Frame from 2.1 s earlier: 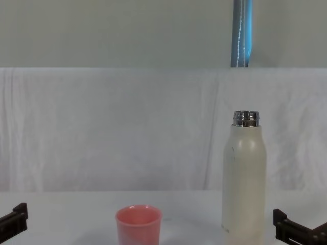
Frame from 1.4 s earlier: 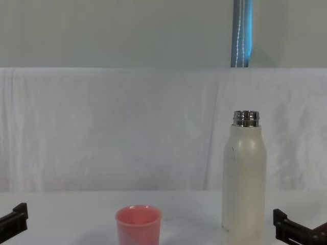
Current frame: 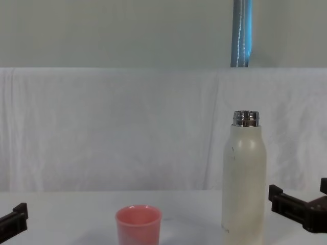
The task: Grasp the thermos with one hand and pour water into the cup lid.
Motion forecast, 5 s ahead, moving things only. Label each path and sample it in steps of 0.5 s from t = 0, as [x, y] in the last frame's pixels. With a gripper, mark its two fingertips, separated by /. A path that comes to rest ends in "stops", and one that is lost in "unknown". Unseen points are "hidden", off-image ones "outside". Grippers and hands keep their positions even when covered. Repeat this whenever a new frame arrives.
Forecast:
robot's right gripper: [271, 185]/[321, 180] [258, 167]/[303, 162] [242, 154]/[284, 148] [237, 148]/[277, 141] [231, 150]/[271, 145] [229, 155]/[268, 152] [226, 160]/[264, 157] stops

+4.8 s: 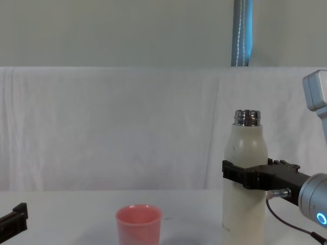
cream thermos bottle: [245, 184] [249, 172] [237, 156] [224, 160] [215, 163] [206, 172] [204, 173] [206, 172] [206, 172] [208, 170] [208, 168]
robot's right gripper: [225, 161]/[262, 159] [227, 150]/[264, 145] [210, 143]/[245, 125] [195, 157]/[226, 128] [189, 168]/[214, 131] [181, 181]/[201, 141] [181, 185]/[197, 142] [187, 187]/[199, 144] [185, 192]/[195, 149] [188, 189]/[195, 147] [190, 187]/[196, 145]

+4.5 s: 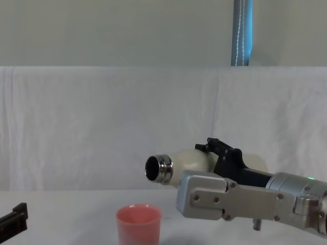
cream thermos bottle: [208, 170] [208, 168] [208, 166] [208, 166] [208, 165] [209, 165] [210, 164] stops
robot's right gripper: [188, 189]/[195, 147] [190, 187]/[196, 145] [190, 186]/[195, 144] [189, 186]/[194, 144] [189, 186]/[194, 143] [190, 185]/[195, 143] [191, 185]/[196, 142] stops

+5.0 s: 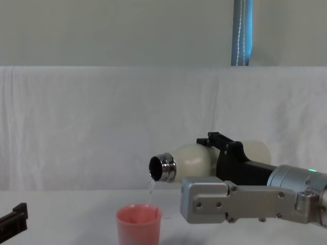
cream thermos bottle: [212, 162] [213, 162] [214, 163] [215, 164] [235, 164] [243, 166] [250, 172] [255, 178] [255, 180] [253, 181] [251, 182]
robot's right gripper: [193, 183]/[197, 141] [192, 185]/[198, 143] [189, 185]/[199, 143] [191, 167]/[214, 132] [208, 156]/[240, 134] [220, 147]/[256, 138] [228, 150]/[265, 145] [236, 156]/[272, 154] [235, 157]/[271, 155] [233, 158]/[269, 155] [231, 159]/[267, 156]

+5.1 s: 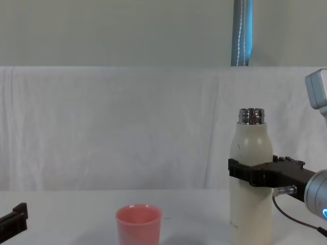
robot's right gripper: [231, 159]/[267, 156] [230, 159]/[268, 156] [231, 159]/[268, 156] [231, 161]/[268, 157] [235, 164]/[273, 161] [235, 163]/[273, 160] [242, 163]/[281, 160] [249, 165]/[288, 162] [261, 165]/[303, 164] [269, 173]/[313, 172] [268, 180]/[315, 175]

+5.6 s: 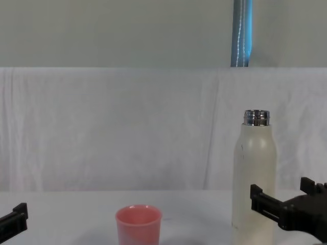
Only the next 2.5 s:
robot's right gripper: [253, 184]/[301, 179] [253, 198]/[301, 191] [245, 204]/[291, 196] [241, 213]/[287, 205] stops

